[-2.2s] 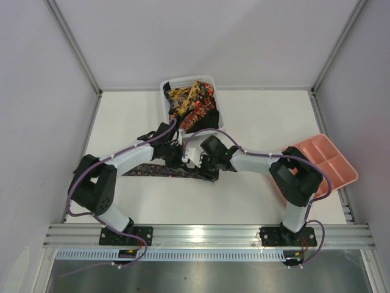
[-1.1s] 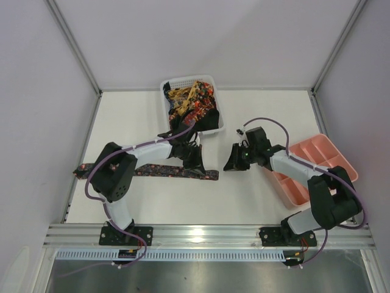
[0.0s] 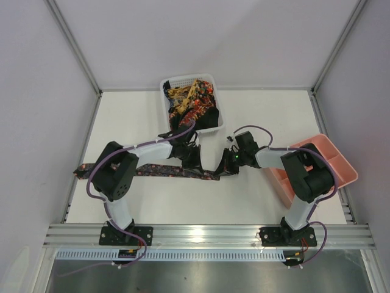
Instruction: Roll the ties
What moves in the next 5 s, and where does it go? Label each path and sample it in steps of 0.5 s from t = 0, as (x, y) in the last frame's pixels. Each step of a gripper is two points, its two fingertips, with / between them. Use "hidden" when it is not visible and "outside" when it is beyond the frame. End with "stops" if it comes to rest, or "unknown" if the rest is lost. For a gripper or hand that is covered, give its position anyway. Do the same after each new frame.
robot's left gripper: (203, 173)/(203, 173) (197, 178)/(197, 178) (192, 186)/(192, 186) (202, 184)/(202, 184) (205, 183)/(205, 183) (206, 180)/(206, 180) (199, 188)/(199, 188) (209, 174)/(209, 174) stops
robot's right gripper: (215, 174)/(215, 174) (216, 176)/(216, 176) (215, 180)/(215, 180) (212, 164)/(212, 164) (210, 165)/(210, 165) (211, 170)/(211, 170) (218, 163)/(219, 164) (220, 170)/(233, 174) (218, 174)/(227, 178) (214, 176)/(220, 178) (214, 175)/(215, 175)

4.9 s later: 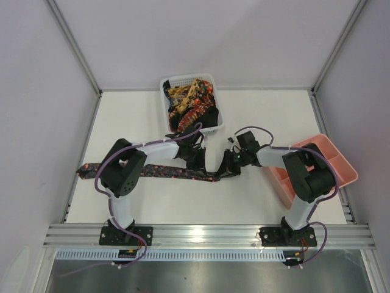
robot's left gripper: (206, 176)/(206, 176) (207, 176)/(207, 176) (203, 175)/(203, 175) (199, 174)/(199, 174) (202, 176)/(202, 176) (205, 180)/(205, 180) (203, 181)/(203, 181) (194, 179)/(194, 179) (190, 175)/(190, 175) (183, 175)/(183, 175) (185, 174)/(185, 174)
robot's right gripper: (215, 177)/(216, 177) (206, 174)/(207, 174) (203, 173)/(204, 173) (201, 173)/(202, 173) (201, 174)/(202, 174) (205, 174)/(205, 175) (204, 176)/(205, 177) (204, 176)/(205, 176) (198, 176)/(199, 176) (190, 176)/(198, 177) (190, 171)/(197, 173)

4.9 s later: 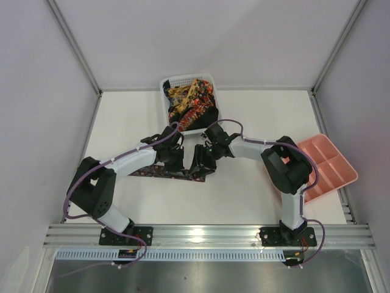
dark floral tie: (141, 170) (140, 170) (141, 170) (141, 170) (141, 170) (141, 170) (141, 170) (146, 171) (149, 172) (147, 171) (145, 171)
robot's left gripper: (184, 174)/(184, 174) (189, 171)/(189, 171) (192, 171)/(192, 171) (192, 172)/(192, 172) (192, 172)/(192, 172) (192, 172)/(192, 172) (192, 172)/(192, 172) (199, 178)/(199, 178) (201, 181)/(201, 181) (198, 181)/(198, 181) (194, 181)/(194, 181)
robot's right gripper: (190, 173)/(197, 175) (192, 170)/(194, 171) (195, 174)/(195, 174) (196, 174)/(200, 176) (204, 172)/(212, 175) (197, 175)/(203, 178) (200, 177)/(201, 178) (206, 181)/(207, 181) (205, 182)/(207, 183) (198, 178)/(199, 178) (195, 178)/(197, 178)

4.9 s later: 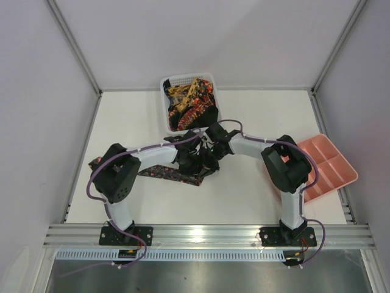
robot's left gripper: (195, 180)/(195, 180) (186, 172)/(186, 172) (187, 174)/(187, 174) (187, 175)/(187, 175) (185, 177)/(185, 177) (183, 171)/(183, 171) (189, 170)/(189, 170) (188, 175)/(188, 175) stops
robot's right gripper: (196, 178)/(197, 178) (192, 179)/(194, 179) (187, 178)/(191, 179) (187, 179)/(194, 181) (189, 178)/(193, 180) (191, 180)/(191, 181) (190, 182)/(191, 182) (191, 181)/(193, 181) (195, 179)/(205, 183) (191, 179)/(200, 184) (193, 183)/(195, 184)

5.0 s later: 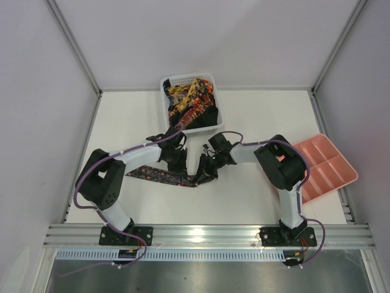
dark floral tie: (142, 172) (148, 174) (151, 175) (151, 175) (148, 174) (152, 174) (153, 174) (151, 174) stops
robot's left gripper: (187, 175)/(187, 175) (190, 175)/(190, 175) (195, 182)/(195, 182) (196, 182)/(196, 182) (196, 181)/(196, 181) (200, 183)/(200, 183) (201, 184)/(201, 184) (195, 184)/(195, 184) (191, 184)/(191, 184) stops
robot's right gripper: (194, 183)/(195, 184) (202, 188)/(202, 188) (205, 187)/(205, 187) (202, 185)/(202, 185) (197, 182)/(197, 182) (201, 184)/(201, 184) (205, 185)/(205, 186) (196, 181)/(197, 181) (193, 181)/(193, 181) (192, 185)/(193, 185) (194, 186)/(195, 187)

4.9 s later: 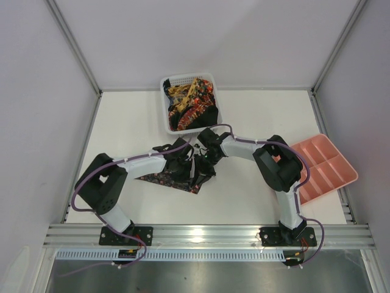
robot's left gripper: (190, 185)/(190, 185) (183, 174)/(183, 174) (184, 179)/(184, 179) (184, 179)/(184, 179) (183, 180)/(183, 180) (183, 181)/(183, 181) (181, 183)/(181, 183) (184, 178)/(184, 178) stops
robot's right gripper: (194, 186)/(195, 187) (194, 186)/(195, 186) (189, 182)/(193, 183) (187, 183)/(195, 184) (187, 184)/(195, 185) (186, 181)/(189, 181) (186, 185)/(187, 185) (186, 185)/(186, 186) (187, 181)/(188, 182) (193, 188)/(205, 179) (189, 188)/(197, 173)

